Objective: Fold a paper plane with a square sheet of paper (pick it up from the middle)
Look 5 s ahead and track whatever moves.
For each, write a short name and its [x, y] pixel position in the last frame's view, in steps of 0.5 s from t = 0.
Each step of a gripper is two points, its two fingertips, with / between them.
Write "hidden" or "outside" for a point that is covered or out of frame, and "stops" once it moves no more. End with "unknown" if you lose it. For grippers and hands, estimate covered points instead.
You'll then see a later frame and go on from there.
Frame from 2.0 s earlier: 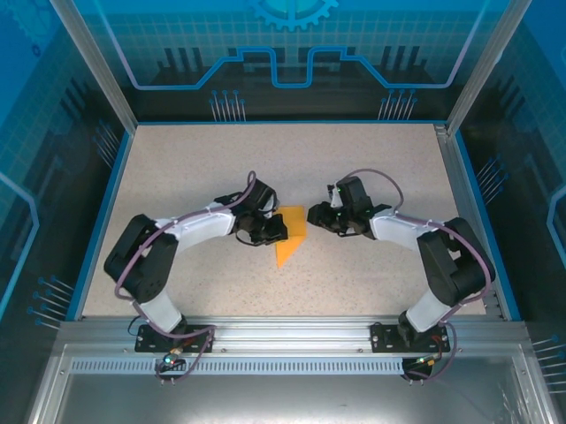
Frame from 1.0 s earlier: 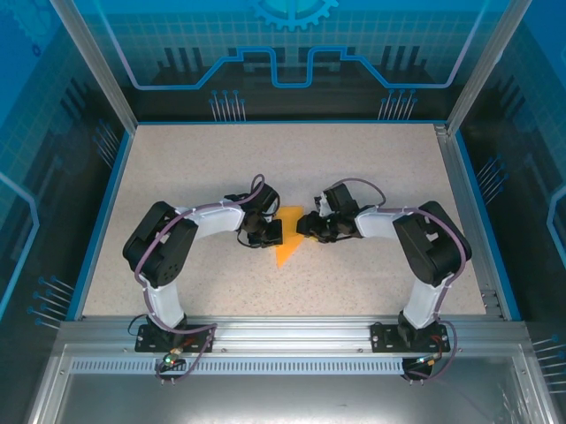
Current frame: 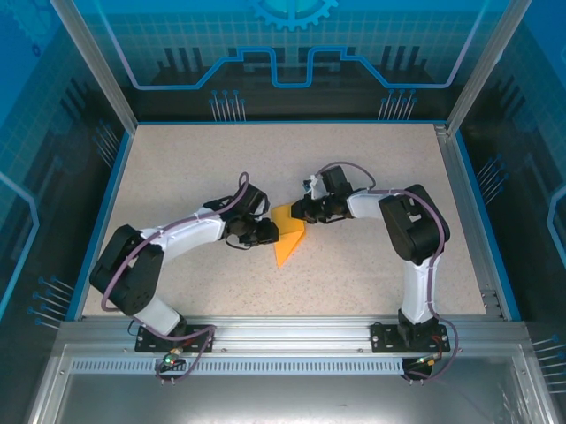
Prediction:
robot's left gripper: [268, 240]/[275, 239] [271, 245]/[283, 244] [270, 245]/[284, 245] [269, 245]/[284, 245] [274, 250]/[290, 252] [277, 254]/[291, 256] [275, 252]/[286, 254] [277, 253]/[283, 254] [270, 251]/[280, 253] stops

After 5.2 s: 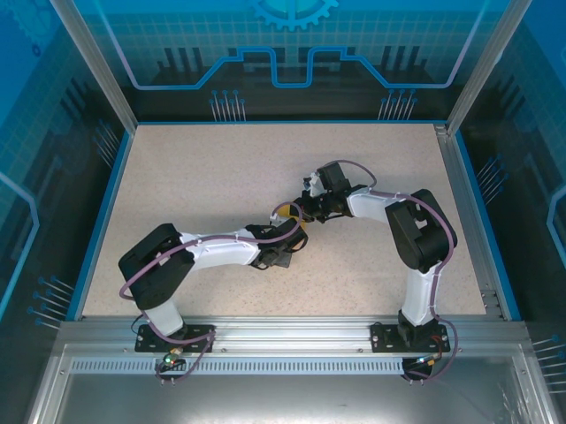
robot's left gripper: [272, 251]/[279, 253] [274, 252]/[277, 253] [280, 253]/[280, 253] [282, 252]/[282, 252] [286, 252]/[286, 252] [284, 253]/[288, 252] stops
robot's right gripper: [288, 215]/[289, 215] [288, 215]/[289, 215] [304, 205]/[311, 209] [303, 219]/[307, 221] [286, 230]/[287, 231] [284, 229]/[285, 230] [284, 230]/[285, 230] [285, 223]/[287, 224] [282, 229]/[283, 230] stops

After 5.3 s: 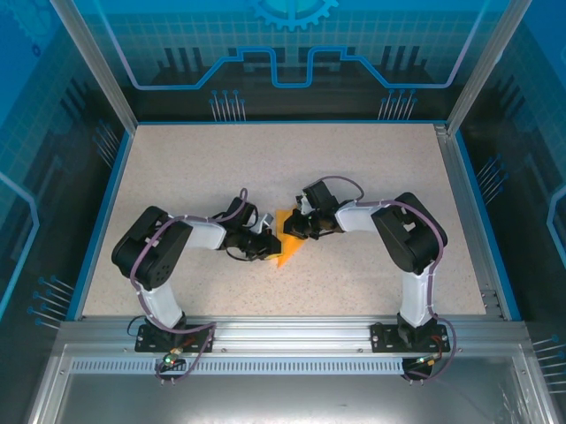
robot's left gripper: [281, 254]/[282, 254] [280, 255]/[283, 254] [279, 256]/[282, 255] [278, 260]/[278, 260] [277, 261]/[280, 260] [277, 262]/[278, 262] [276, 264]/[277, 264] [268, 261]/[271, 260] [283, 242]/[286, 241] [279, 254]/[282, 253] [273, 254]/[278, 252]

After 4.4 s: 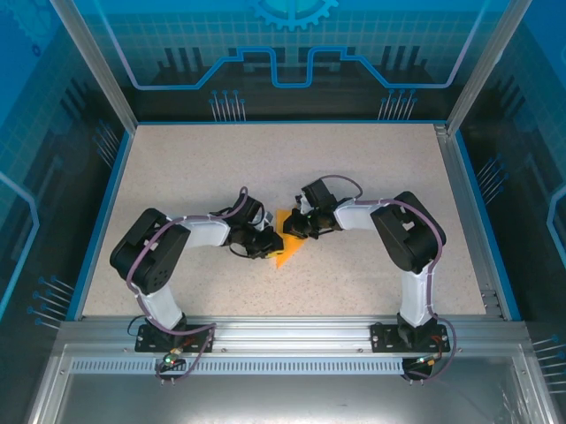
robot's right gripper: [284, 233]/[286, 233] [285, 233]/[286, 233] [285, 233]/[286, 233] [285, 233]/[286, 233] [285, 233]/[286, 233] [285, 233]/[286, 233] [285, 233]/[286, 233] [285, 233]/[286, 233] [285, 233]/[286, 233] [286, 230]/[288, 231] [284, 218]/[284, 218]

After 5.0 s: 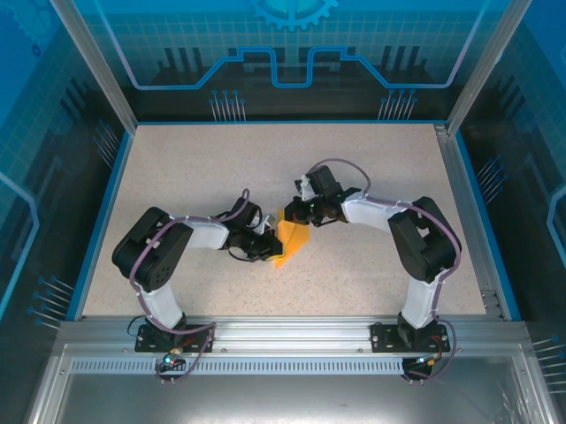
robot's left gripper: [282, 256]/[283, 255] [282, 256]/[282, 256] [282, 256]/[282, 256] [282, 256]/[282, 256] [282, 256]/[282, 256] [281, 256]/[281, 256] [281, 256]/[281, 256] [277, 259]/[277, 259] [277, 259]/[277, 259] [275, 260]/[276, 260] [275, 246]/[279, 244]
robot's right gripper: [285, 218]/[285, 218] [282, 235]/[282, 235] [284, 230]/[284, 230] [290, 215]/[290, 215] [286, 232]/[286, 232] [285, 224]/[285, 224] [293, 211]/[293, 211] [305, 197]/[306, 197] [279, 216]/[279, 216] [282, 231]/[282, 231] [282, 231]/[282, 231]

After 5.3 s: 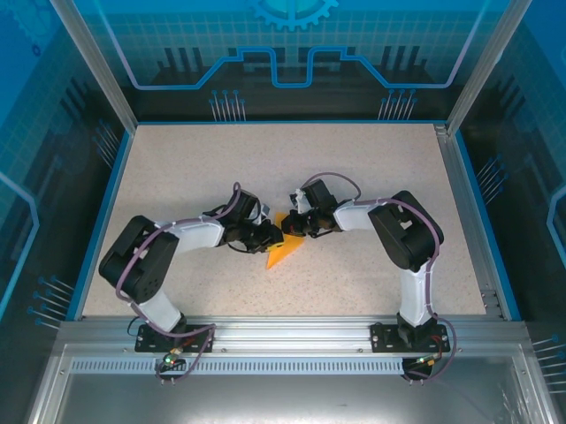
robot's left gripper: [280, 245]/[284, 242] [280, 252]/[283, 250] [271, 266]/[275, 264] [263, 272]/[268, 270] [275, 254]/[279, 252] [276, 258]/[277, 257] [277, 257]/[277, 257] [278, 257]/[278, 257] [278, 257]/[278, 257] [275, 259]/[282, 256] [270, 242]/[280, 240]
robot's right gripper: [282, 231]/[282, 231] [282, 231]/[282, 231] [283, 231]/[283, 231] [283, 231]/[283, 231] [285, 231]/[285, 231] [279, 227]/[279, 227] [283, 241]/[283, 241] [299, 217]/[299, 217] [308, 207]/[309, 207] [309, 218]/[318, 222] [305, 235]/[324, 242]

